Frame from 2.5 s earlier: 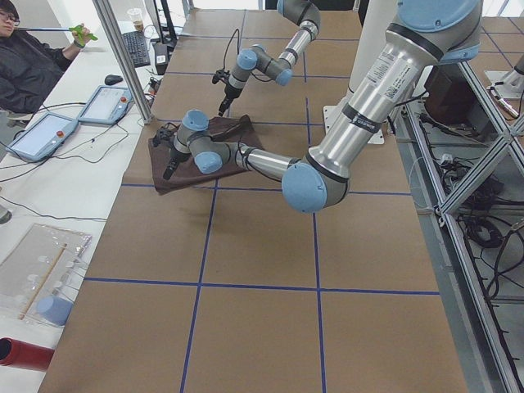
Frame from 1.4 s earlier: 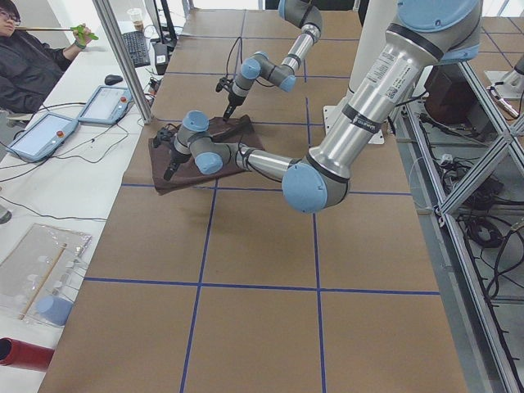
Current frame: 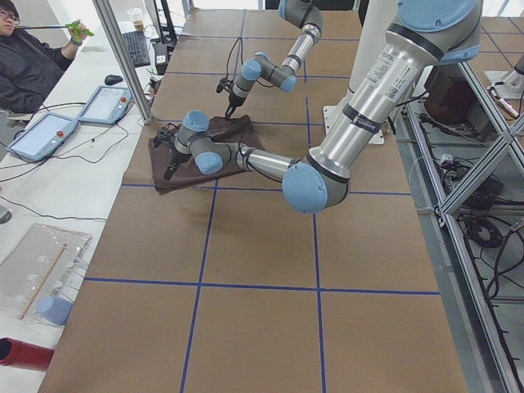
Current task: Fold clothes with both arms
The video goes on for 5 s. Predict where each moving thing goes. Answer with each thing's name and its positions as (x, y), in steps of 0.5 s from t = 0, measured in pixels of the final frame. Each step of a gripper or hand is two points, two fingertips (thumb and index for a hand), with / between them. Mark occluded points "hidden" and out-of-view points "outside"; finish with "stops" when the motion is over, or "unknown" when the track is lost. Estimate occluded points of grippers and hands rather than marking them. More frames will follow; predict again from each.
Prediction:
dark brown shirt: (206, 153) (216, 144) (233, 133) (251, 121) stops
human hand on the right: (75, 30)/(77, 25) (71, 29)/(74, 24) (63, 31)/(66, 26) (55, 34)/(56, 29) (52, 34)/(53, 29) (52, 34)/(53, 29) (53, 34)/(54, 30) (54, 35)/(56, 31) (56, 36)/(59, 32) (59, 38)/(62, 33) (60, 39)/(63, 34)
robot's right gripper: (226, 119)/(226, 119) (241, 113)/(241, 113) (272, 100)/(272, 100) (280, 96)/(280, 96) (282, 99)/(283, 92) (287, 101)/(288, 96) (292, 105)/(292, 101) (292, 104)/(292, 102) (289, 101)/(289, 101) (288, 97)/(288, 97) (290, 98)/(290, 95)

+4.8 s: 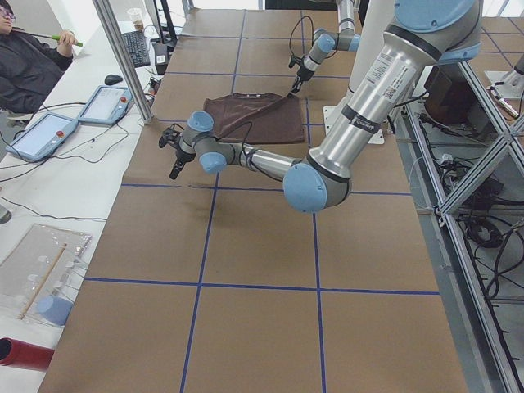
robot's left gripper: (173, 178)/(182, 163) (178, 171)/(186, 155) (223, 154)/(226, 136) (274, 146)/(272, 133) (295, 146)/(291, 136) (301, 143)/(298, 134) (301, 140)/(298, 134) (300, 137)/(299, 137) stops
robot's right gripper: (289, 97)/(289, 97) (290, 95)/(290, 89) (287, 83)/(289, 78) (282, 79)/(285, 76) (281, 79)/(283, 76) (280, 80)/(283, 76) (280, 81)/(283, 77) (280, 83)/(283, 79) (278, 92)/(284, 86) (283, 99)/(288, 92) (287, 101)/(291, 95)

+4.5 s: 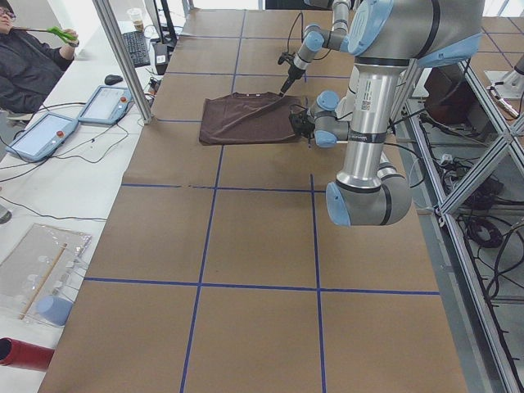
dark brown shirt: (251, 119) (251, 119) (251, 119) (251, 119) (251, 119) (255, 119) (260, 119) (265, 120) (265, 123) (266, 127) (266, 130)
robot's left gripper: (300, 133)/(300, 133) (300, 133)/(300, 133) (300, 134)/(300, 133) (300, 133)/(300, 133) (300, 134)/(300, 133) (300, 134)/(300, 133) (303, 124)/(303, 124) (318, 100)/(318, 100) (303, 108)/(302, 108) (275, 123)/(275, 123) (263, 137)/(263, 137)
robot's right gripper: (283, 99)/(288, 92) (287, 101)/(290, 95) (288, 102)/(291, 97) (288, 102)/(291, 97) (288, 102)/(290, 99) (289, 101)/(289, 100) (288, 96)/(289, 96) (296, 73)/(297, 72) (287, 82)/(287, 82) (262, 95)/(263, 94) (250, 104)/(251, 104)

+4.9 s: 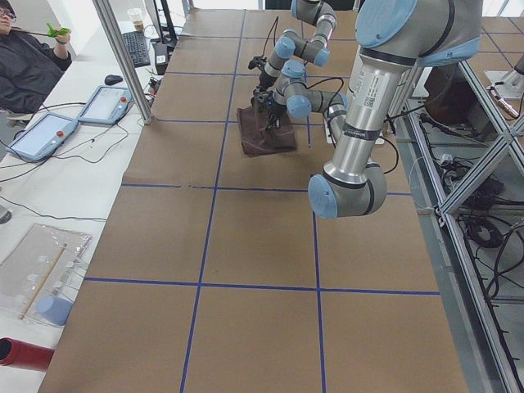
human hand on the right: (56, 37)/(60, 33) (51, 35)/(55, 30) (46, 32)/(50, 28) (42, 30)/(45, 26) (39, 29)/(41, 25) (39, 29)/(43, 25) (41, 28)/(44, 24) (42, 28)/(45, 24) (44, 28)/(47, 23) (47, 31)/(48, 26) (49, 34)/(50, 29)
robot's left gripper: (265, 135)/(265, 134) (261, 141)/(261, 141) (259, 144)/(259, 138) (255, 145)/(255, 129) (255, 145)/(255, 129) (255, 145)/(255, 130) (255, 145)/(255, 130) (255, 145)/(255, 130) (255, 145)/(255, 129) (257, 148)/(256, 133) (255, 152)/(255, 138)
robot's right gripper: (251, 103)/(252, 103) (249, 105)/(250, 105) (248, 107)/(252, 102) (253, 109)/(259, 100) (264, 116)/(265, 104) (263, 117)/(263, 105) (256, 115)/(256, 102) (241, 112)/(242, 98) (228, 104)/(230, 91) (233, 102)/(234, 90) (235, 101)/(236, 89)

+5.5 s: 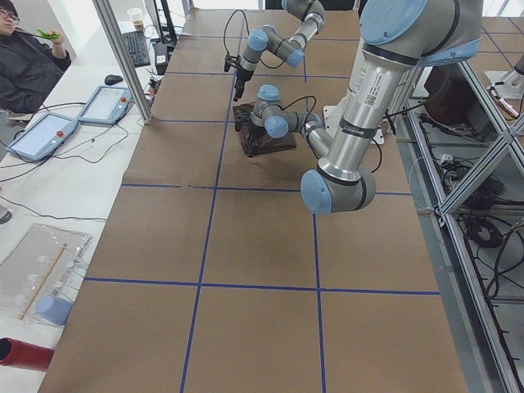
dark brown shirt: (264, 129) (264, 127) (264, 127) (264, 127) (264, 127) (260, 129) (256, 133) (251, 136) stops
human hand on the right: (52, 37)/(52, 32) (54, 39)/(54, 35) (54, 40)/(54, 36) (54, 41)/(55, 36) (55, 42)/(56, 37) (56, 42)/(57, 37) (56, 42)/(57, 37) (56, 42)/(57, 37) (53, 47)/(53, 45) (50, 52)/(49, 52) (47, 57)/(45, 60)
robot's left gripper: (250, 157)/(250, 143) (234, 159)/(235, 144) (240, 150)/(241, 135) (247, 149)/(247, 142) (248, 151)/(248, 145) (248, 149)/(248, 149) (237, 155)/(237, 155) (220, 157)/(220, 157) (212, 158)/(214, 150) (211, 159)/(215, 144) (211, 160)/(215, 144)
robot's right gripper: (235, 101)/(236, 89) (235, 101)/(236, 89) (235, 101)/(236, 89) (236, 100)/(236, 88) (236, 99)/(237, 88) (236, 99)/(237, 88) (236, 99)/(237, 87) (235, 99)/(236, 87) (233, 102)/(235, 91) (229, 112)/(231, 106) (233, 117)/(234, 111)

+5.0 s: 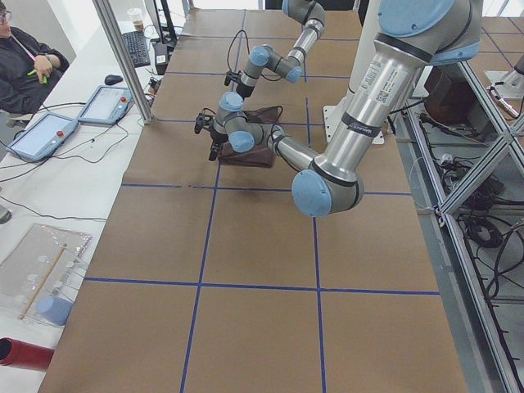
dark brown shirt: (249, 138) (248, 136) (247, 134) (244, 131) (241, 127) stops
human hand on the left: (47, 66)/(46, 78) (46, 62)/(48, 73) (45, 58)/(51, 68) (45, 58)/(52, 66) (46, 59)/(53, 66) stops
robot's left gripper: (211, 160)/(215, 144) (211, 160)/(215, 144) (211, 159)/(215, 143) (211, 159)/(216, 143) (213, 156)/(218, 140) (225, 157)/(232, 140) (220, 194)/(234, 177) (238, 264)/(248, 238) (267, 302)/(270, 271) (279, 299)/(279, 267) (272, 292)/(274, 261)
robot's right gripper: (233, 117)/(234, 111) (234, 115)/(234, 114) (229, 110)/(229, 110) (221, 104)/(221, 104) (215, 99)/(217, 93) (220, 65)/(220, 54) (246, 21)/(242, 12) (271, 7)/outside (278, 0)/outside stops

